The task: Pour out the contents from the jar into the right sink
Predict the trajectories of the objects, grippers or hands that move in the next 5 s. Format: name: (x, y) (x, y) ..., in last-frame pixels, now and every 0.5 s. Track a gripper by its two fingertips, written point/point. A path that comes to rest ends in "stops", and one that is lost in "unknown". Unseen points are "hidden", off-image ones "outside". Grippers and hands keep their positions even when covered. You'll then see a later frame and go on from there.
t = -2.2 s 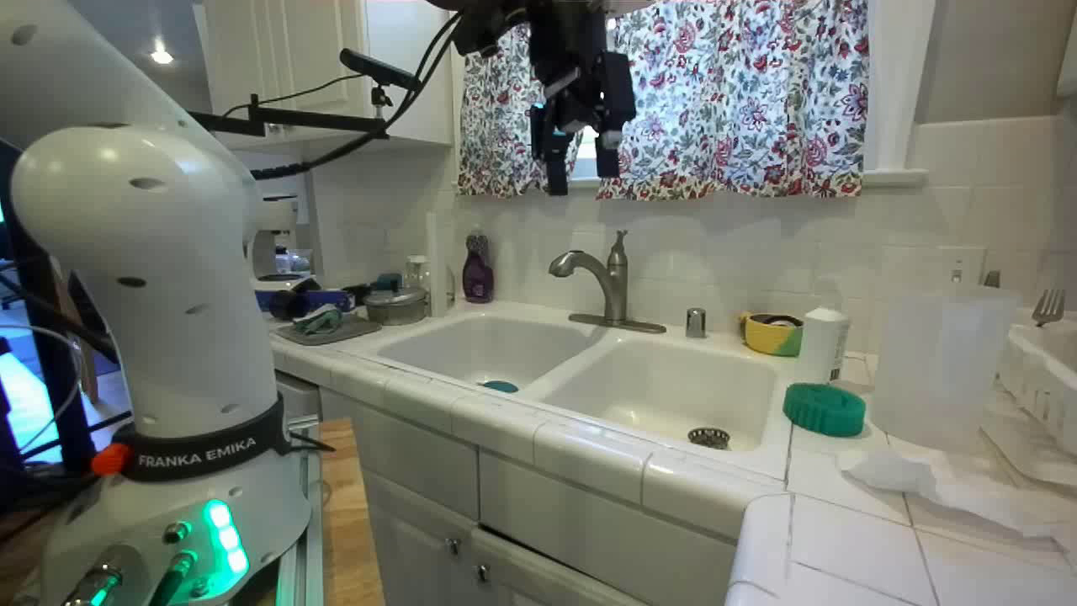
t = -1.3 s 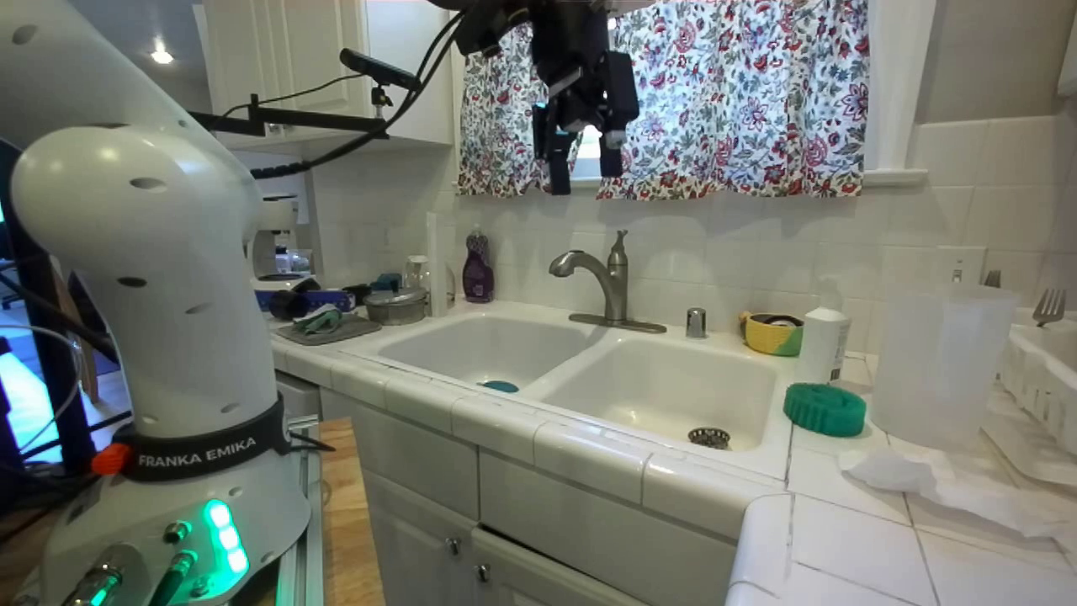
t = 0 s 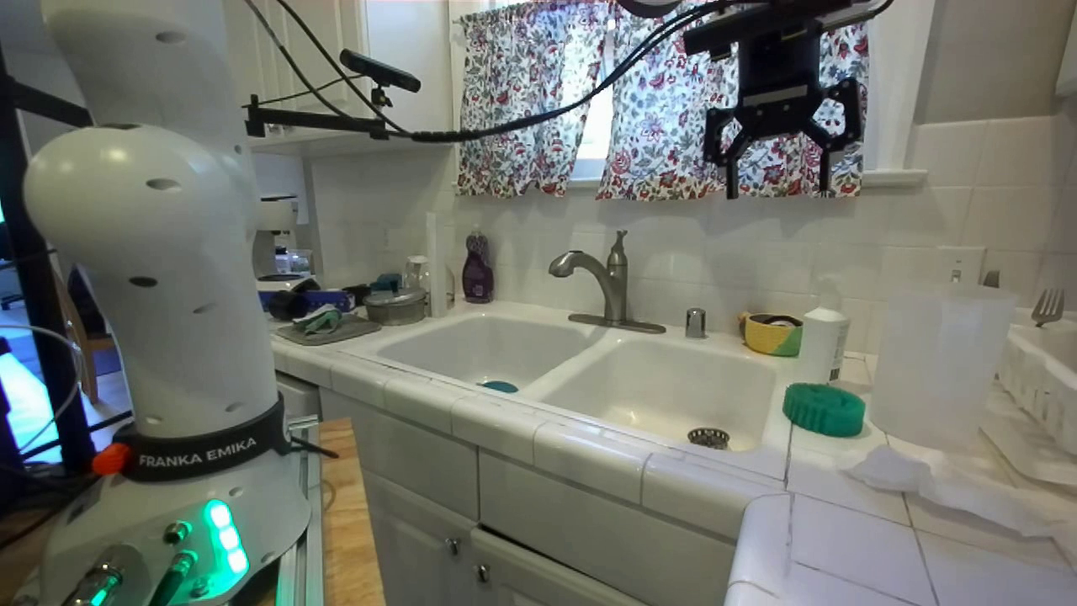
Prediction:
gripper: (824, 190)/(739, 199) (835, 202)/(748, 208) (881, 226)/(793, 223) (943, 253)/(849, 249) (980, 284)/(885, 276) (1008, 297)/(910, 287) (1014, 303)/(915, 292) (1010, 315)/(912, 304) (1011, 318)/(913, 309) (986, 325)/(919, 318) (975, 328)/(939, 324)

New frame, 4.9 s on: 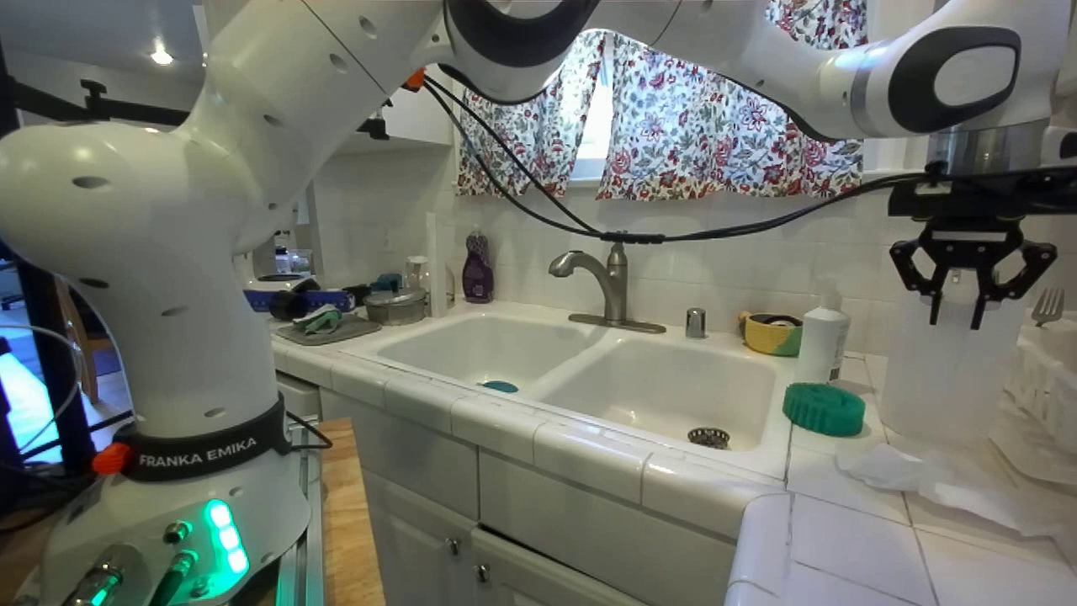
translucent plastic pitcher: (951, 365) (954, 362) (956, 321) (943, 280) (895, 258) (835, 223) (737, 231) (711, 241) (716, 237) (725, 219) (747, 161)
gripper: (973, 328)/(938, 324) (976, 325)/(940, 322) (978, 277)/(943, 276) (973, 240)/(936, 242) (925, 200)/(889, 207) (835, 154)/(808, 169) (725, 163)/(704, 175) (701, 175)/(680, 185) (701, 175)/(681, 184) (710, 147)/(687, 157) (711, 98)/(690, 107)

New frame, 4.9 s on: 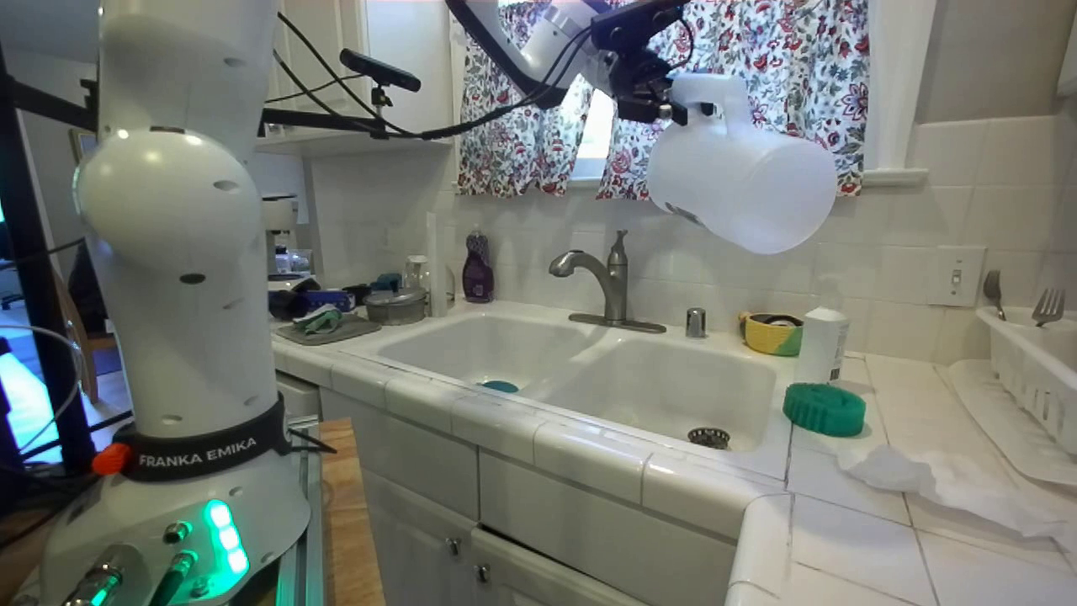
translucent plastic pitcher: (740, 175) (764, 121) (759, 123) (759, 117) (761, 111) (761, 101) (761, 100) (762, 112) (778, 125) (760, 167) (762, 177)
gripper: (711, 106)/(689, 115) (715, 83)/(697, 88) (710, 91)/(697, 93) (709, 88)/(697, 89) (707, 86)/(695, 87) (706, 80)/(695, 80) (706, 78)/(696, 77) (714, 82)/(702, 83) (757, 56)/(739, 59) (763, 99)/(742, 103) (768, 114)/(746, 121)

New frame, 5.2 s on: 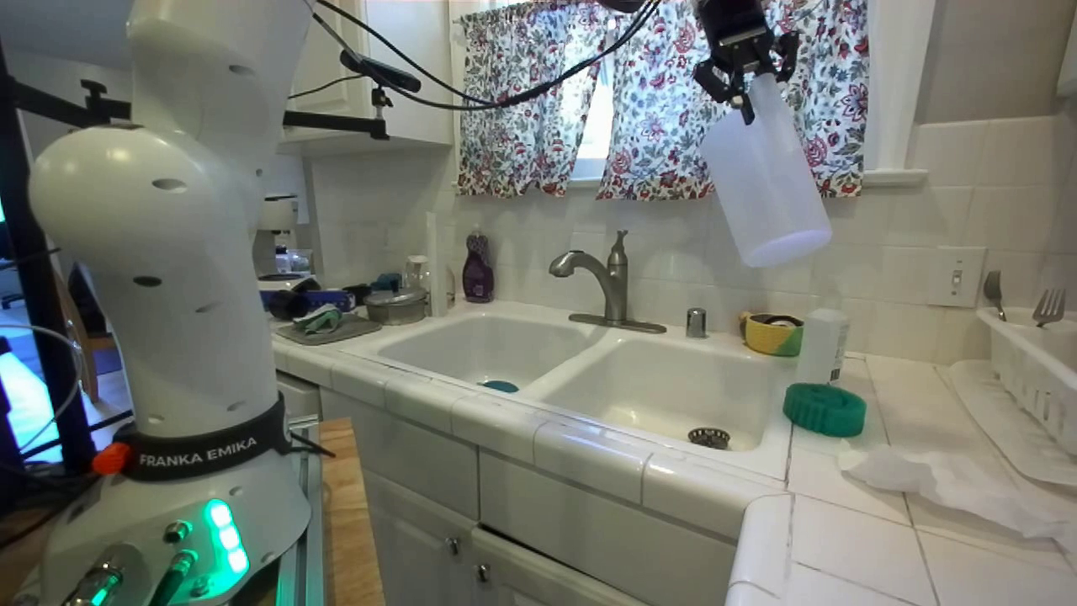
translucent plastic pitcher: (766, 177) (766, 191) (767, 206) (780, 221) (819, 236) (836, 259) (844, 283) (846, 312) (865, 339) (889, 365) (938, 379)
crumpled white paper towel: (956, 488) (956, 488) (956, 488) (956, 488) (956, 488) (956, 488) (956, 488) (956, 488) (967, 491) (980, 494) (1013, 499)
gripper: (779, 110)/(755, 118) (787, 118)/(758, 127) (778, 124)/(750, 135) (771, 167)/(747, 172) (812, 182)/(789, 183) (814, 187)/(798, 189) (808, 211)/(803, 213) (807, 241)/(809, 243) (811, 271)/(815, 272) (836, 294)/(841, 293) (884, 304)/(889, 302)

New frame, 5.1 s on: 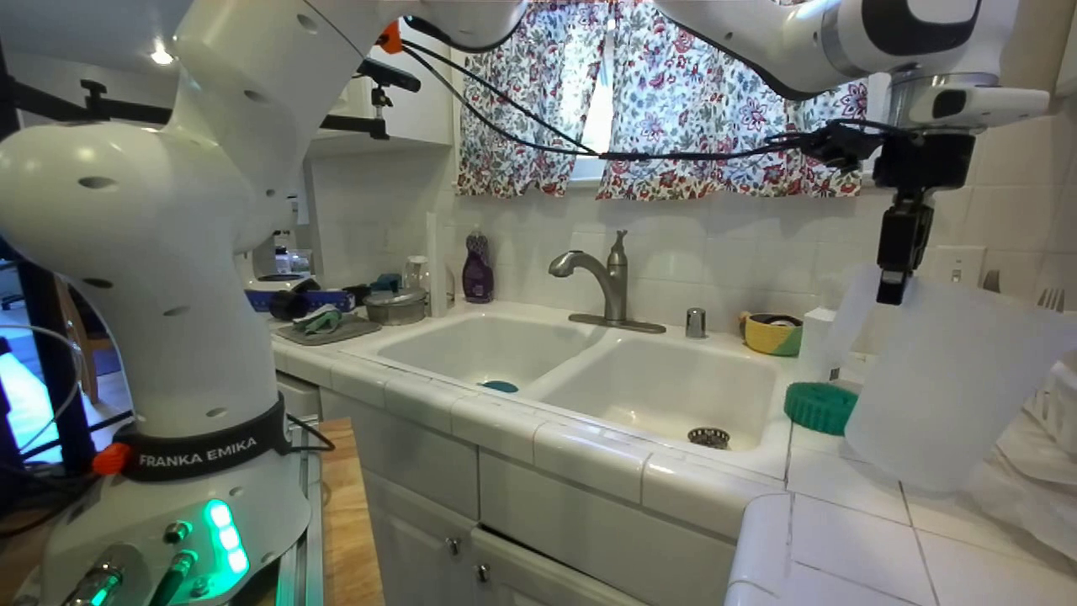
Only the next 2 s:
translucent plastic pitcher: (946, 380) (960, 397) stops
gripper: (890, 305)/(895, 303) (898, 317)/(902, 316) (880, 313)/(884, 312) (878, 318)/(881, 316) (873, 291)/(877, 288)

